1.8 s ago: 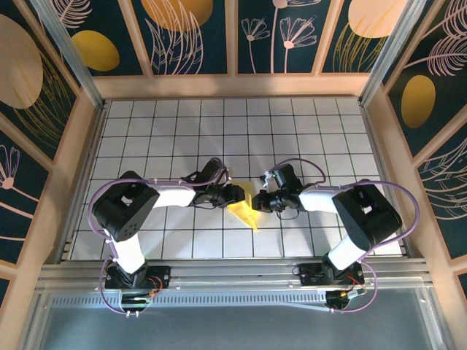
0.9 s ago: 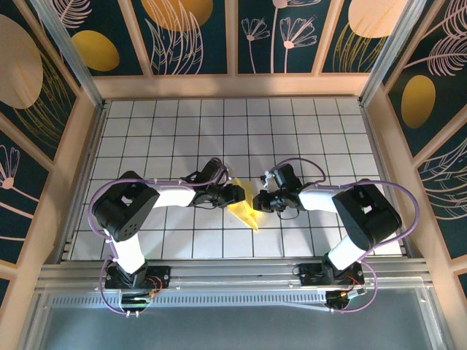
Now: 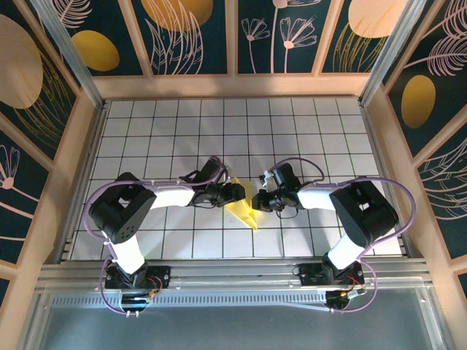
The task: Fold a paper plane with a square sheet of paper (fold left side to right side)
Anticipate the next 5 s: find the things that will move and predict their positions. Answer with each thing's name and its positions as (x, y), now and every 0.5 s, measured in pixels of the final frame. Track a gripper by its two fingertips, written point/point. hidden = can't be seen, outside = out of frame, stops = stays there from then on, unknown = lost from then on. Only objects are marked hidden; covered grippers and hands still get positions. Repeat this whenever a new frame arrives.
robot's left gripper: (234, 200)/(244, 196) (242, 192)/(243, 192) (243, 199)/(243, 199) stops
robot's right gripper: (252, 207)/(252, 207) (252, 207)/(252, 207) (252, 207)/(252, 207) (252, 207)/(252, 207) (251, 205)/(254, 205) (258, 194)/(259, 194) (251, 219)/(251, 219) (250, 222)/(250, 222) (250, 225)/(250, 225) stops

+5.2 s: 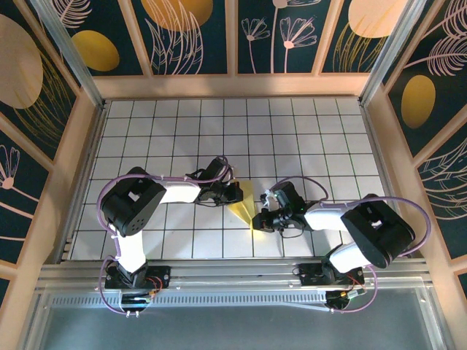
robot's left gripper: (241, 199)/(241, 199) (241, 199)/(241, 199) (241, 199)/(241, 199) (241, 199)/(241, 199) (241, 199)/(241, 199) (241, 197)/(242, 197) (247, 202)/(247, 202) (246, 203)/(246, 203) (244, 201)/(244, 201) (236, 184)/(236, 184) (231, 175)/(231, 175)
robot's right gripper: (251, 227)/(251, 228) (253, 231)/(253, 231) (253, 219)/(253, 219) (249, 213)/(249, 213) (250, 215)/(250, 215) (251, 215)/(251, 216) (250, 215)/(250, 215) stops

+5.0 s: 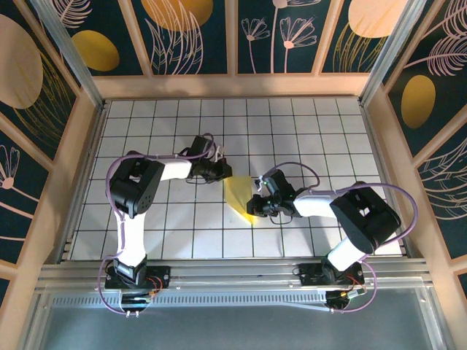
robot's left gripper: (231, 175)/(231, 175) (221, 170)/(221, 170) (240, 188)/(240, 188) (239, 188)/(239, 188) (239, 188)/(239, 188) (239, 188)/(239, 188) (239, 188)/(239, 188) (239, 188)/(239, 188) (239, 188)/(239, 188) (240, 185)/(241, 185) (219, 165)/(226, 163)
robot's right gripper: (248, 212)/(248, 212) (249, 212)/(249, 212) (249, 212)/(249, 212) (249, 211)/(249, 211) (242, 205)/(242, 205) (242, 207)/(242, 207) (245, 214)/(245, 214) (247, 217)/(248, 217) (250, 222)/(250, 222) (257, 219)/(260, 220) (251, 196)/(262, 197)

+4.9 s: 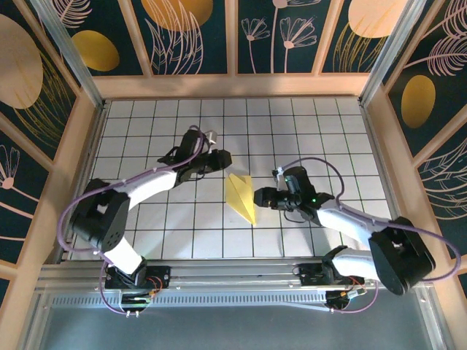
yellow paper: (241, 195) (241, 195) (242, 190) (246, 167) (236, 164) (235, 165) (235, 165) (237, 166) (240, 168) (246, 175) (251, 182)
robot's left gripper: (225, 162)/(231, 160) (208, 183)/(217, 180) (208, 181)/(218, 178) (220, 158)/(228, 155) (232, 160)/(235, 158) (232, 156)/(232, 156) (235, 157)/(235, 157) (237, 158)/(237, 158) (231, 160)/(236, 160) (185, 155)/(200, 152) (162, 160)/(181, 154)
robot's right gripper: (254, 198)/(265, 199) (245, 193)/(253, 194) (247, 194)/(247, 194) (251, 167)/(251, 167) (243, 167)/(243, 167) (246, 165)/(249, 164) (247, 175)/(253, 172) (241, 171)/(244, 169) (245, 170)/(245, 170) (247, 168)/(247, 168) (254, 181)/(255, 181)

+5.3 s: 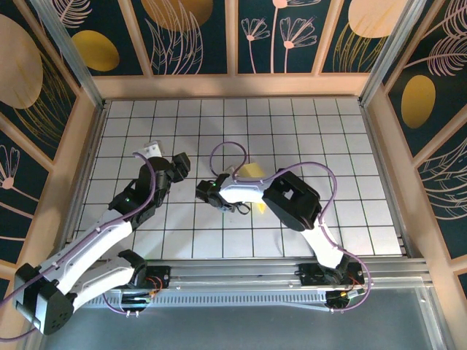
yellow paper: (254, 186) (254, 186) (254, 186) (255, 186) (248, 187) (239, 190) (239, 194) (239, 196) (240, 198) stops
robot's left gripper: (163, 161)/(181, 155) (180, 168)/(198, 163) (215, 178)/(228, 174) (235, 178)/(243, 174) (242, 174)/(243, 174) (230, 178)/(230, 178) (231, 181)/(231, 181) (229, 183)/(229, 183) (229, 184)/(229, 184) (214, 180)/(223, 182) (212, 187)/(223, 191)
robot's right gripper: (251, 188)/(254, 186) (247, 175)/(262, 172) (269, 165)/(292, 172) (285, 163)/(304, 173) (283, 165)/(302, 173) (262, 179)/(276, 180) (242, 197)/(252, 195) (242, 190)/(247, 188) (243, 180)/(244, 179) (245, 182)/(245, 182) (249, 181)/(249, 181)

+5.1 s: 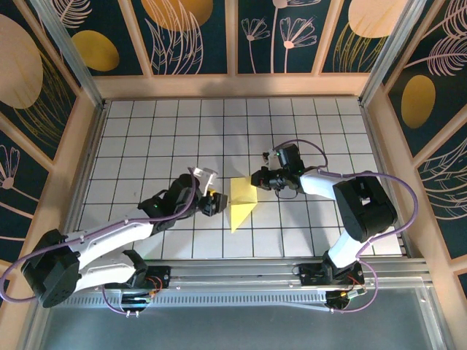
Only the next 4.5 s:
yellow paper: (243, 199) (243, 199) (243, 200) (243, 200) (244, 201) (246, 202) (249, 203) (252, 202) stops
robot's left gripper: (215, 192)/(226, 197) (236, 203)/(249, 211) (242, 208)/(256, 218) (239, 210)/(251, 219) (240, 212)/(247, 218) (241, 213)/(243, 215) (242, 215)/(242, 215) (248, 216)/(248, 216) (253, 214)/(253, 214) (251, 212)/(252, 212)
robot's right gripper: (250, 182)/(250, 183) (250, 183)/(251, 183) (250, 184)/(250, 184) (250, 185)/(250, 185) (250, 185)/(250, 185) (251, 185)/(251, 185) (262, 174)/(270, 178) (292, 165)/(307, 171) (288, 176)/(303, 183) (281, 181)/(293, 187)

